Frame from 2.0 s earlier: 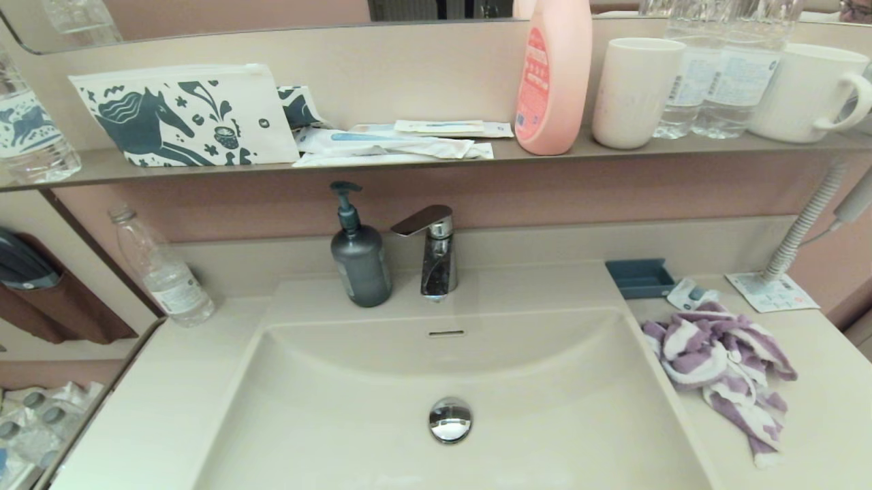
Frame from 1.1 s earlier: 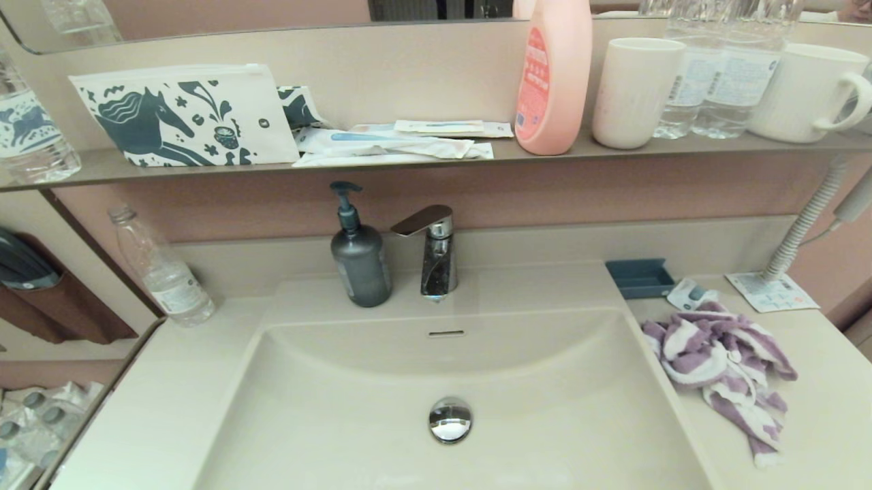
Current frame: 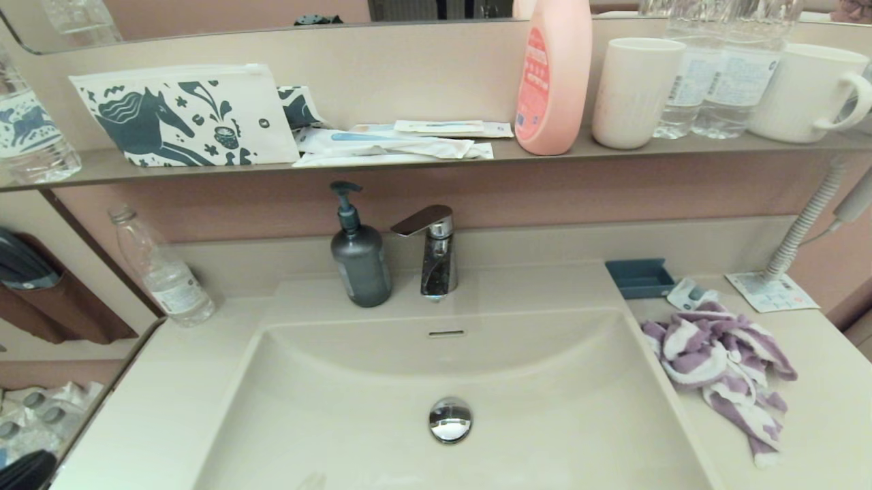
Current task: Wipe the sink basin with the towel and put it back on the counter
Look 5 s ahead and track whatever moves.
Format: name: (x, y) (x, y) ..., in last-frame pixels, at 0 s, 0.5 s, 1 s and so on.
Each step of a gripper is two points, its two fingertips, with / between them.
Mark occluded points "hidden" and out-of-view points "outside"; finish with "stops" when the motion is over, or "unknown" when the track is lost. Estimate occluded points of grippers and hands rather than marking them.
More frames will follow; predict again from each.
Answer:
robot's left gripper: (49, 461)/(51, 462) (166, 340)/(168, 340) (308, 291)/(309, 291) (398, 264)/(400, 264) (430, 261)/(431, 261) (416, 243)/(417, 243) (416, 223)/(417, 223) (415, 244)/(416, 244) (413, 215)/(414, 215) (424, 205)/(426, 205) (423, 205)/(425, 205)

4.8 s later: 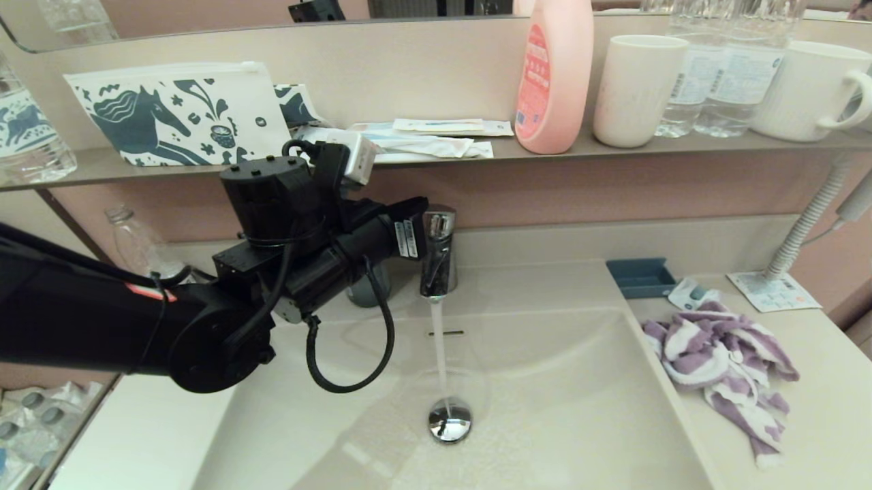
robot's left gripper: (425, 204)/(426, 204) (423, 217)/(424, 217) (404, 206)/(405, 206) (301, 284)/(302, 284) (73, 324)/(76, 324) outside outside outside stops

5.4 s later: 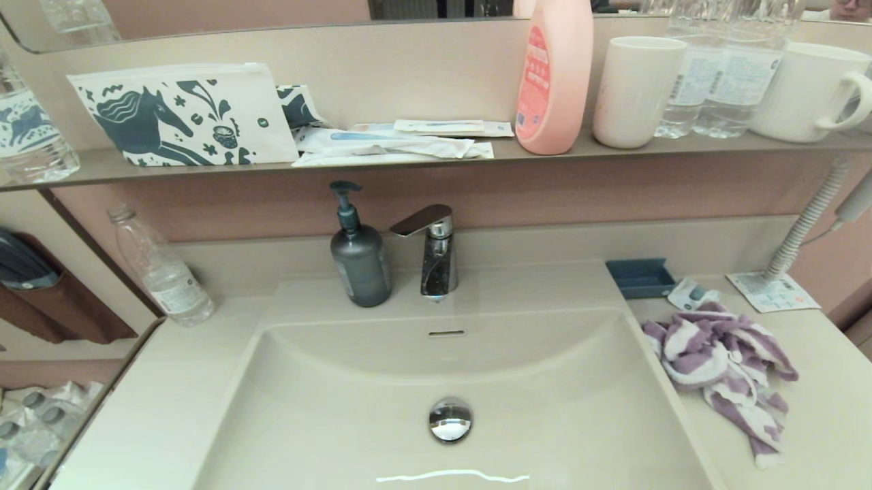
purple and white striped towel: (722, 367) (722, 367) (722, 367) (720, 367) (716, 367) (712, 366) (714, 367) (727, 352) (743, 324) (755, 295) (643, 405)
robot's right gripper: outside (808, 369)/(871, 353) (746, 366)/(808, 345) (720, 368)/(782, 345) (690, 351)/(743, 329) (675, 360)/(725, 339) (690, 368)/(717, 358) (720, 337)/(724, 337) (778, 281)/(782, 281) (787, 236)/(789, 239) (649, 345)/(654, 346)

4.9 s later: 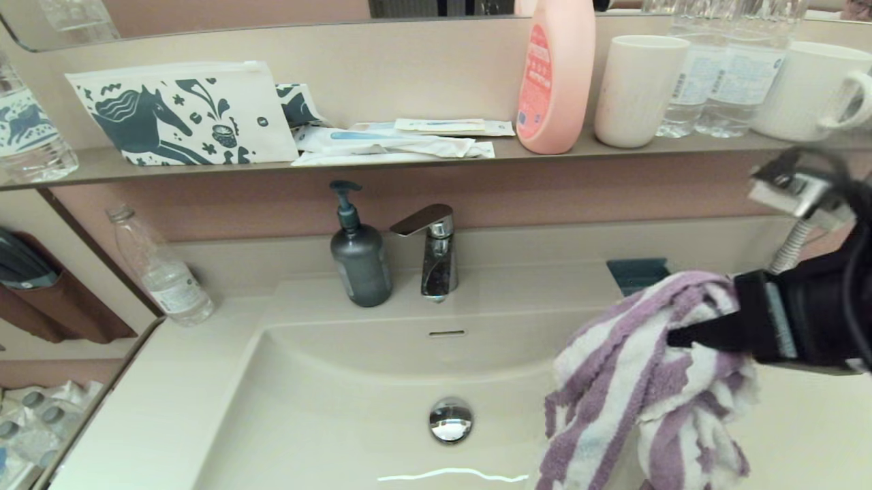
purple and white striped towel: (649, 397) (605, 456) (571, 474) (526, 484) (469, 484) (428, 472) (405, 452) (383, 432) (402, 427) (433, 422) (467, 431)
robot's right gripper: (659, 332)/(664, 333) (605, 433)/(611, 434) (555, 471)/(560, 471) outside (436, 489)/(440, 488) (374, 468)/(378, 467) (336, 431)/(341, 431) (341, 398)/(346, 397) (396, 394)/(399, 392) (457, 400)/(461, 399) (524, 424)/(528, 423)

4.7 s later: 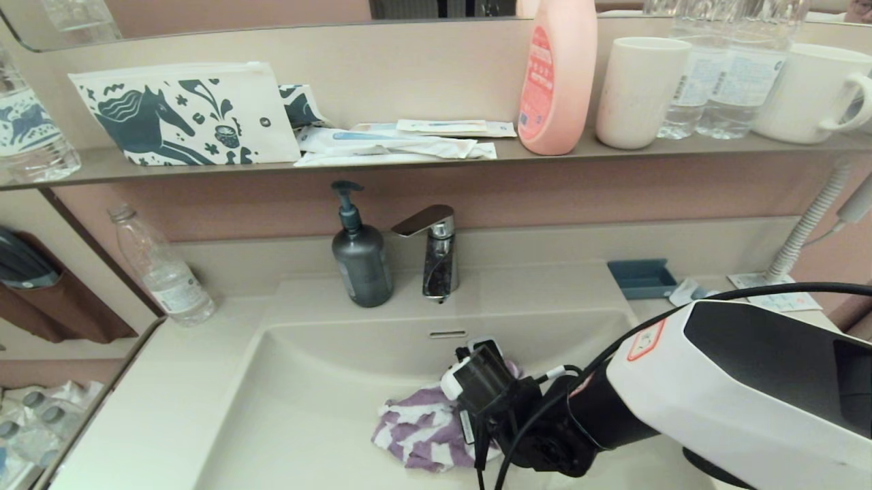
purple and white striped towel: (448, 421) (475, 440) (465, 453) (426, 465) (381, 451) (371, 434) (377, 426) (391, 420) (425, 411) (476, 401) (514, 416)
robot's right gripper: (487, 412)/(491, 411) (555, 446)/(559, 445) (505, 483)/(510, 481) (387, 477)/(392, 474) (320, 467)/(325, 465) (350, 415)/(354, 413) (394, 389)/(398, 388) (438, 376)/(442, 376) (473, 381)/(476, 380) (516, 393)/(520, 393) (548, 433)/(552, 432)

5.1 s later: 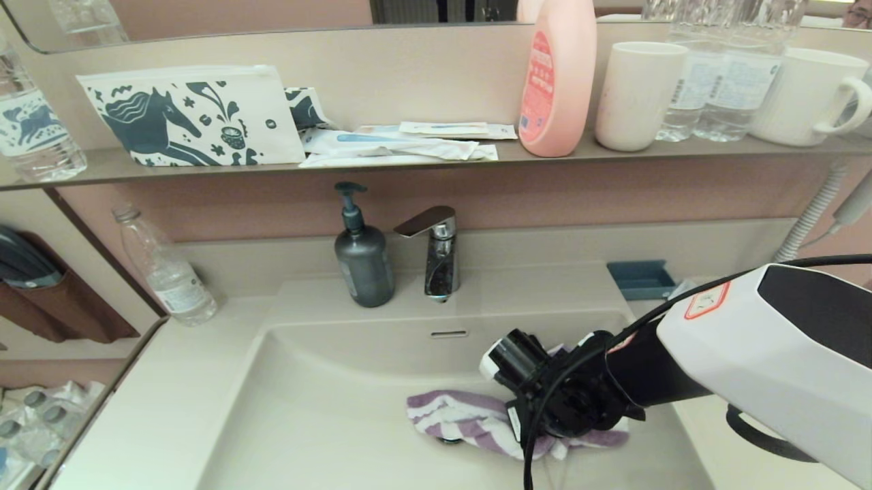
purple and white striped towel: (519, 418) (496, 435) (451, 450) (404, 454) (388, 455) (405, 464) (440, 469) (511, 456) (527, 441) (491, 443) (462, 432)
robot's right gripper: (549, 444)/(553, 442) (506, 489)/(510, 488) (437, 479)/(440, 477) (378, 477)/(382, 475) (352, 443)/(356, 442) (404, 449)/(408, 447) (487, 449)/(492, 447) (550, 431)/(555, 431) (536, 385)/(541, 385) (441, 382)/(446, 381) (401, 374)/(405, 373)

